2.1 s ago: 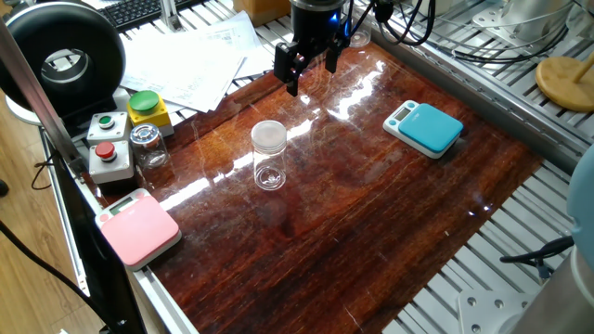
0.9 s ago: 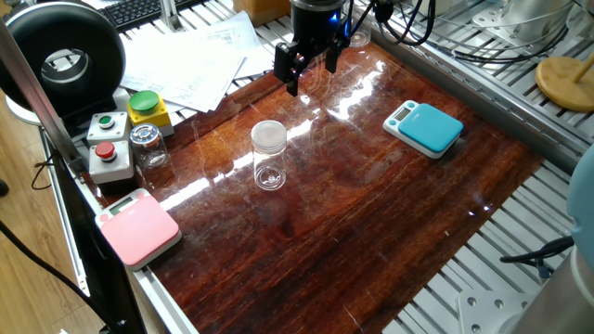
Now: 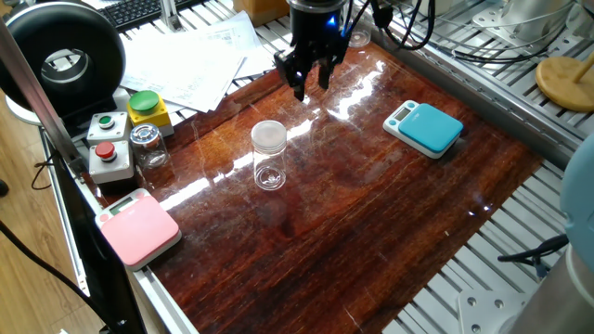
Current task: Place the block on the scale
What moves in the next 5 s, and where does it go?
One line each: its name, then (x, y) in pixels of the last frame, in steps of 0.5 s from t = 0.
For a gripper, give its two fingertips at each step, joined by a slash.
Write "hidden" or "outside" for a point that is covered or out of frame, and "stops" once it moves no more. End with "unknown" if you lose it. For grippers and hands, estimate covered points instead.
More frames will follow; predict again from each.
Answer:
gripper: (311, 94)/(312, 94) (310, 99)/(311, 99) (308, 100)/(308, 100) (308, 100)/(308, 100) (309, 100)/(309, 100) (306, 100)/(306, 100) (308, 97)/(309, 97) (305, 98)/(309, 96) (284, 111)/(303, 99) (266, 125)/(290, 108) (262, 128)/(287, 109)

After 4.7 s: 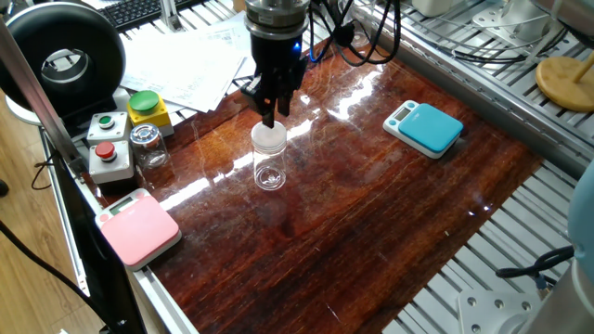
clear plastic jar with white lid: (269, 155) (269, 155) (269, 155) (269, 155) (269, 155) (270, 154) (269, 153) (272, 144) (290, 123) (308, 105) (332, 88)
gripper: (264, 127)/(288, 109) (261, 130)/(286, 110) (256, 139)/(281, 117) (253, 144)/(277, 121) (252, 147)/(275, 124) (254, 149)/(274, 128) (257, 147)/(271, 134) (262, 137)/(271, 129) (281, 110)/(289, 101) (303, 93)/(309, 86) (310, 82)/(315, 78)

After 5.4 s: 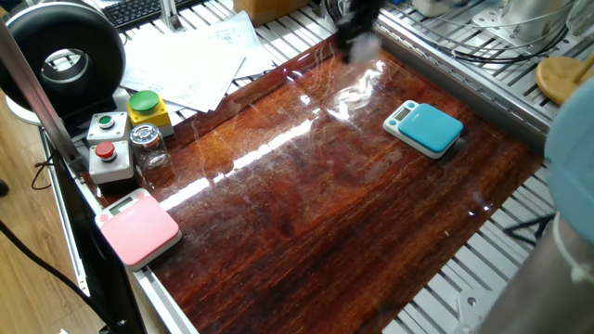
clear plastic jar with white lid: (357, 71) (391, 65) (410, 63) (427, 66) (434, 73) (434, 82) (436, 85) (439, 89) (441, 93) (438, 94) (436, 95)
gripper: (349, 60)/(353, 56) (387, 53)/(389, 50) (408, 52)/(411, 49) (427, 56)/(430, 54) (430, 65)/(432, 62) (429, 71)/(432, 68) (431, 74)/(433, 72) (441, 80)/(443, 78) (436, 82)/(438, 80) (431, 82)/(433, 80) (429, 84)/(431, 82)

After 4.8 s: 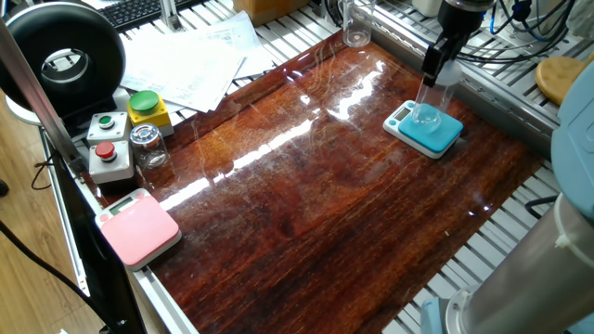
gripper: (430, 83)/(432, 81) (428, 86)/(431, 83) (423, 90)/(431, 82) stops

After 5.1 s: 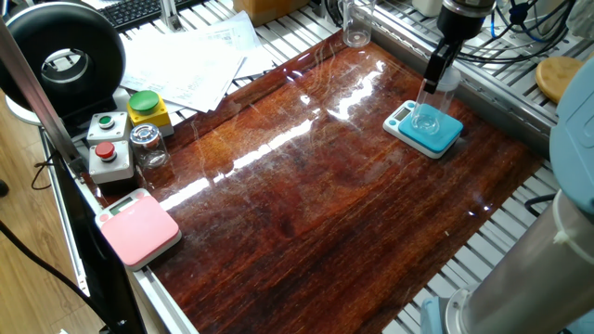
gripper: (424, 94)/(438, 75) (425, 95)/(439, 76) (425, 95)/(438, 77) (429, 92)/(443, 73) (439, 82)/(453, 64) (447, 69)/(452, 63) (447, 60)/(448, 59) (446, 61)/(446, 61) (439, 68)/(439, 68) (424, 88)/(425, 88) (407, 100)/(408, 100)

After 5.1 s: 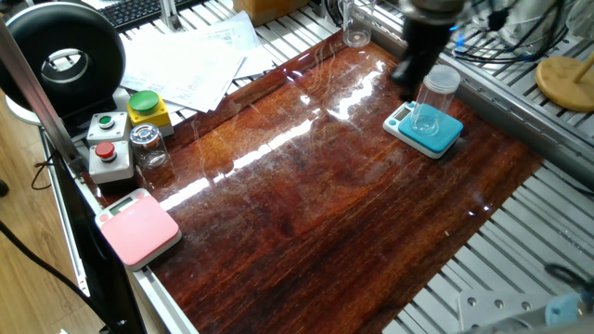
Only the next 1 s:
gripper: (404, 102)/(405, 101) (369, 118)/(370, 118) (362, 118)/(362, 117)

